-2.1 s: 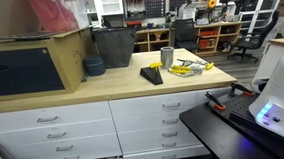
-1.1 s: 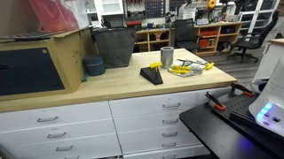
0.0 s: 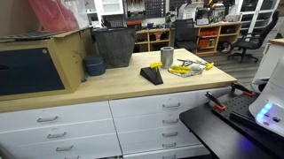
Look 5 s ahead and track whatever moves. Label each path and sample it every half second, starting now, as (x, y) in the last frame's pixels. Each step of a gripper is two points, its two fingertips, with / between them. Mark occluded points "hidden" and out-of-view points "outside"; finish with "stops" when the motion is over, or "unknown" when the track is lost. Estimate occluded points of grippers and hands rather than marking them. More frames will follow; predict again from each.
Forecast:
large yellow T-handle hex key: (184, 67) (184, 67) (184, 67) (184, 67) (184, 67) (184, 67) (184, 67) (184, 67) (185, 67) (188, 68) (191, 69)
gripper: (225, 15)/(210, 16) (229, 27)/(212, 29) (229, 29)/(212, 31) (223, 39)/(206, 42) (221, 53)/(205, 58) (219, 58)/(204, 63) (214, 54)/(200, 57) (204, 59)/(191, 61) (201, 69)/(189, 72) (206, 70)/(193, 72) (218, 72)/(203, 75)

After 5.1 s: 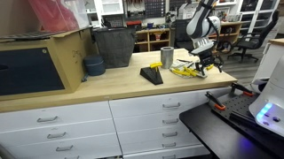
large yellow T-handle hex key: (192, 70) (193, 70) (193, 70) (193, 70) (193, 70) (193, 70) (196, 71) (196, 66) (191, 57) (187, 61) (185, 67)
gripper: (220, 73)/(205, 76) (223, 73)/(208, 77) (219, 67)/(205, 71) (214, 64)/(201, 67) (211, 63)/(198, 66) (209, 68)/(198, 70) (204, 70)/(200, 70) (201, 65)/(200, 66) (197, 54)/(195, 54) (192, 55)/(190, 55) (197, 54)/(188, 56)

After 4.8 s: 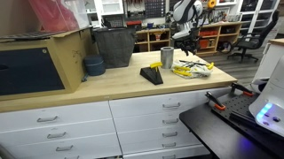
gripper: (194, 55)/(188, 56) (205, 56)/(192, 58) (221, 65)/(208, 67) (220, 67)/(207, 68) (218, 62)/(203, 64) (215, 61)/(201, 65) (212, 58)/(199, 63) (204, 66)/(191, 69) (205, 68)/(192, 70) (206, 66)/(193, 67) (207, 68)/(194, 71)

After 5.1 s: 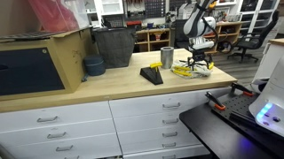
small yellow T-handle hex key: (204, 66) (204, 66) (204, 66) (202, 68) (201, 67) (199, 61) (198, 56) (198, 62) (201, 72) (203, 77) (198, 78)
gripper: (207, 69)/(194, 71) (206, 68)/(193, 70) (206, 68)/(194, 70) (200, 69)/(196, 71) (199, 69)/(197, 69) (196, 60)/(194, 60) (195, 53)/(192, 53) (194, 60)/(191, 61) (199, 72)/(197, 73) (199, 76)/(196, 76) (195, 76)/(192, 76)

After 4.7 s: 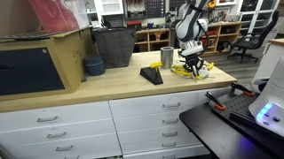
medium yellow T-handle hex key: (184, 72) (180, 71) (178, 71) stops
small yellow T-handle hex key: (202, 78) (196, 78) (192, 78) (192, 78) (192, 78) (192, 78) (192, 78) (192, 78) (191, 75) (190, 72) (183, 63)
gripper: (198, 76)/(195, 77) (192, 75)/(190, 76) (195, 74)/(185, 75) (196, 70)/(182, 72) (194, 68)/(181, 72) (195, 72)/(182, 74) (198, 77)/(184, 79) (194, 80)/(185, 81) (192, 79)/(189, 79) (188, 74)/(185, 74) (180, 65)/(177, 65)

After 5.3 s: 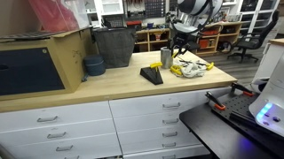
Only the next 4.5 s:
small yellow T-handle hex key: (178, 57) (175, 57) (174, 60) (173, 63) (172, 67) (171, 70) (170, 74) stops
gripper: (175, 58)/(172, 57) (172, 57)/(170, 56) (171, 64)/(168, 63) (171, 64)/(168, 63) (171, 68)/(168, 67) (168, 70)/(166, 69) (168, 74)/(165, 73) (172, 75)/(164, 72) (183, 62)/(172, 60) (179, 59)/(167, 55)

